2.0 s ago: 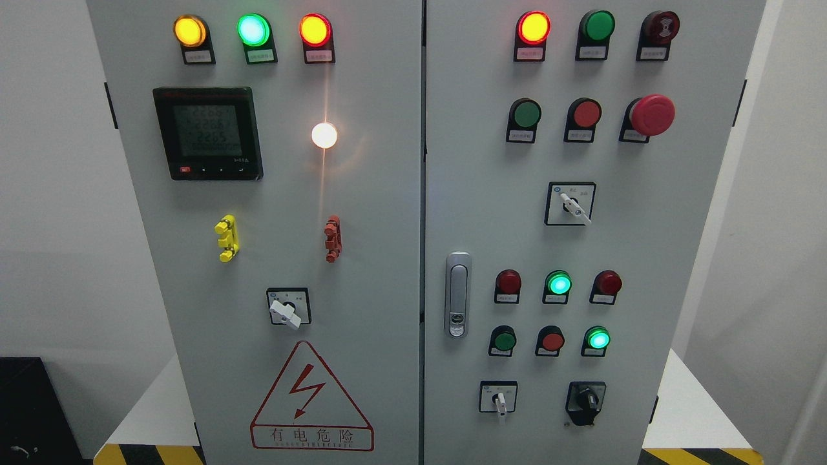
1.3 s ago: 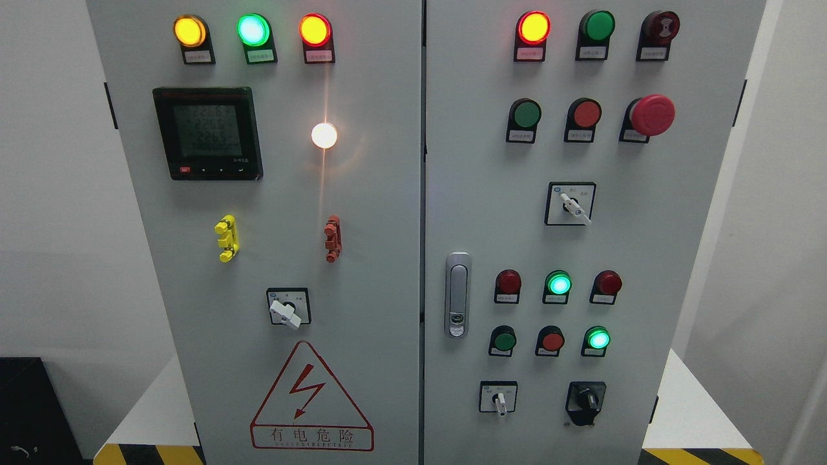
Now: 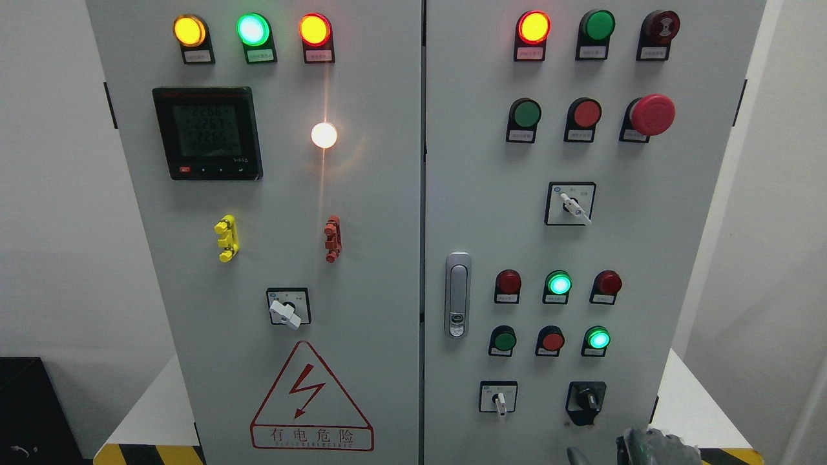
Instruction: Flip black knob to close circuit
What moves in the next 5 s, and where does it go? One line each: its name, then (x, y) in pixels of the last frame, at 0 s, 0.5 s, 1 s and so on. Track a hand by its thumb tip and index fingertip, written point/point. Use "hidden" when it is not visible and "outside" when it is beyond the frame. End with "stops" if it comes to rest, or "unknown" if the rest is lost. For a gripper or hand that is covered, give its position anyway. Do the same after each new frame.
five-fingered robot hand: (570, 450)/(622, 442) (568, 443)/(619, 436) (566, 433)/(618, 428) (567, 422)/(617, 419) (570, 418)/(620, 416) (573, 417)/(624, 415) (575, 415)/(627, 415) (578, 415)/(631, 414) (581, 414)/(634, 413) stops

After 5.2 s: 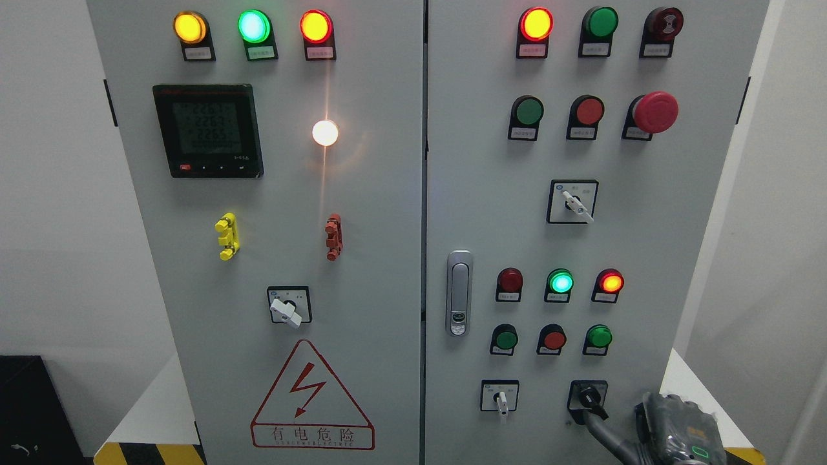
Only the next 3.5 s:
five-fingered robot hand: (587, 413)/(640, 411) (587, 412)/(640, 409) (582, 417)/(633, 415) (578, 426)/(620, 427) (573, 435)/(605, 442) (569, 443)/(593, 453) outside outside

